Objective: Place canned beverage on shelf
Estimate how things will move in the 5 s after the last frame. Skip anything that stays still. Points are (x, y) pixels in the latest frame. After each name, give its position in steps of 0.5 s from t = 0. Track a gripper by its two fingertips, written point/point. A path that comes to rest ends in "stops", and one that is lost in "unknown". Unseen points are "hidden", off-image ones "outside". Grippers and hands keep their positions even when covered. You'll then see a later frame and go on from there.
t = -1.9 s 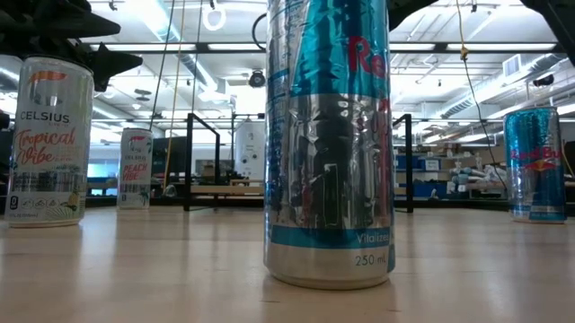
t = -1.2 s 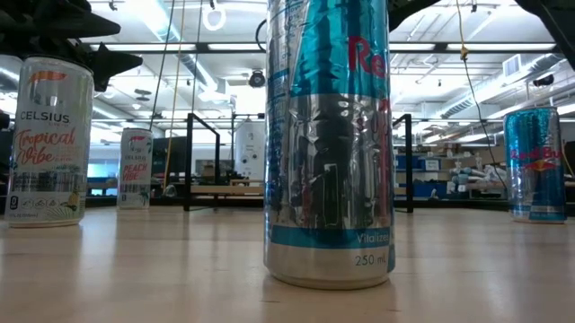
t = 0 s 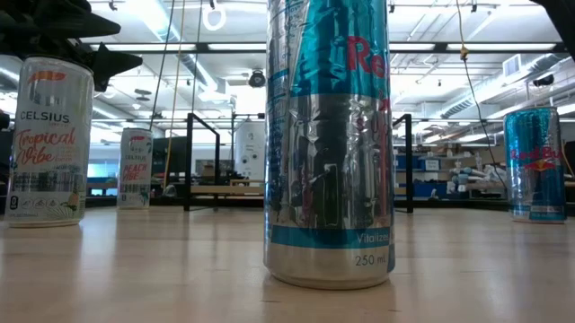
robot's left gripper: (141, 59)/(119, 28) (141, 59)/(119, 28) (140, 66)/(118, 36) (139, 67)/(116, 36) (139, 66)/(116, 35) (138, 67)/(117, 34) stops
robot's right gripper: (294, 84)/(300, 95) (291, 35)/(299, 69) outside/(289, 37) outside outside outside outside outside outside/(295, 1) outside/(298, 12) outside/(298, 19)

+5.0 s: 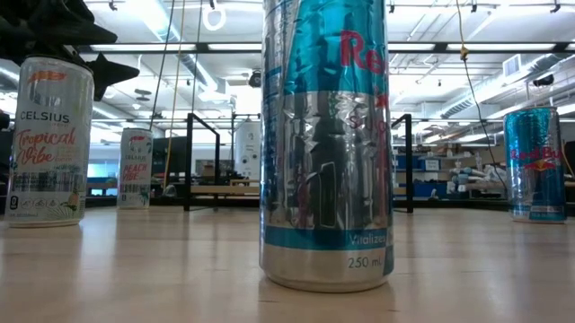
blue and silver Red Bull can: (325, 132) (312, 132) (292, 133) (261, 134) (259, 128) (263, 119) (270, 124) (279, 136) (281, 147) (282, 154) (281, 154)
robot's right gripper: outside/(298, 19) outside/(296, 17) outside/(271, 43) (262, 48)/(254, 76) (247, 58)/(246, 76) (253, 66)/(257, 76) (273, 88)/(279, 96) (274, 104)/(281, 110) (274, 120)/(281, 125) stops

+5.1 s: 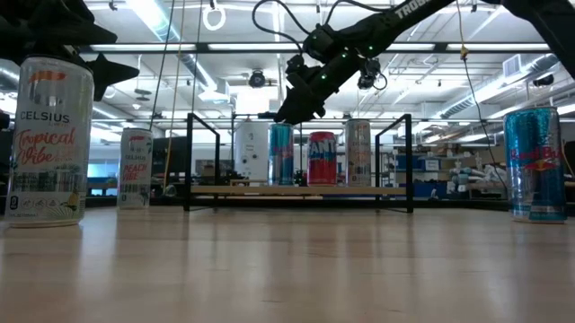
robot's left gripper: (138, 71)/(116, 38) (138, 71)/(116, 38) (142, 73)/(128, 44) (148, 48)/(137, 15) (149, 45)/(137, 10) (149, 52)/(153, 33) (136, 90)/(151, 85) (134, 110)/(149, 108) (137, 132)/(152, 129) stops
robot's right gripper: (274, 120)/(282, 126) (269, 110)/(277, 117) (265, 73)/(270, 85) (262, 42)/(267, 57) (276, 39)/(279, 54) (284, 31)/(287, 46) (289, 34)/(291, 49) stops

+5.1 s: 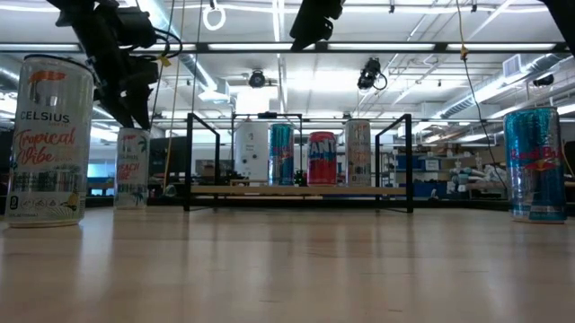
white Celsius Peach Vibe can: (132, 169) (130, 169) (130, 169) (130, 169) (130, 166) (146, 127) (173, 76) (207, 65) (231, 102) (235, 127) (232, 138)
robot's left gripper: (134, 130)/(149, 129) (132, 117)/(146, 114) (130, 133)/(145, 131) (130, 145)/(145, 143) (127, 144)/(138, 143) (145, 102)/(155, 97) (164, 55)/(176, 48) (198, 50)/(209, 42) (224, 88)/(235, 82) (226, 117)/(237, 112) (225, 127)/(236, 124)

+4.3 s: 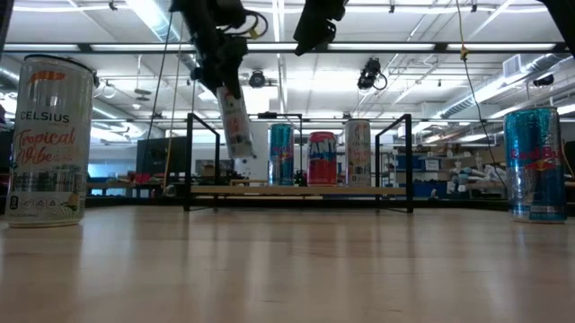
white Celsius Peach Vibe can: (236, 122) (233, 133) (230, 144) (229, 150) stops
robot's left gripper: (227, 104)/(238, 99) (226, 126)/(237, 122) (224, 127)/(235, 124) (225, 127)/(237, 124) (225, 127)/(236, 124) (226, 120)/(237, 116) (222, 89)/(232, 83) (194, 83)/(200, 75) (154, 70)/(160, 59) (150, 56)/(152, 41) (153, 53)/(153, 37)
robot's right gripper: (296, 39)/(297, 55) (298, 40)/(299, 56) (298, 40)/(299, 56) (298, 40)/(299, 56) (298, 40)/(299, 56) (298, 40)/(299, 56) (313, 48)/(314, 63) (346, 59)/(347, 71) (359, 49)/(360, 59) (406, 48)/(410, 57) (466, 80)/(477, 88)

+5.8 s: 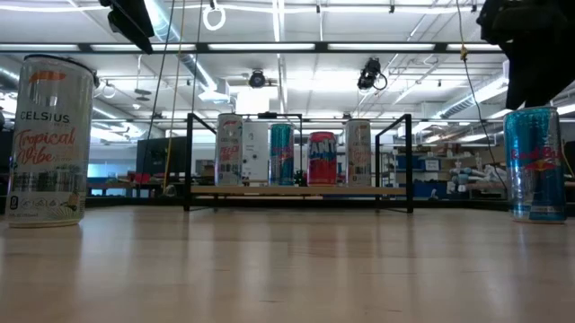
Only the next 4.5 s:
blue and silver Red Bull can: (535, 165) (531, 165) (530, 165) (528, 165) (527, 165) (527, 165) (516, 160) (456, 137) (397, 114) (343, 96)
robot's right gripper: (510, 111)/(529, 116) (514, 112)/(532, 117) (516, 112)/(534, 118) (513, 111)/(536, 119) (508, 105)/(531, 114) (511, 125)/(533, 125) (510, 141)/(534, 135) (506, 134)/(526, 132) (407, 94)/(424, 100) (345, 72)/(359, 82)

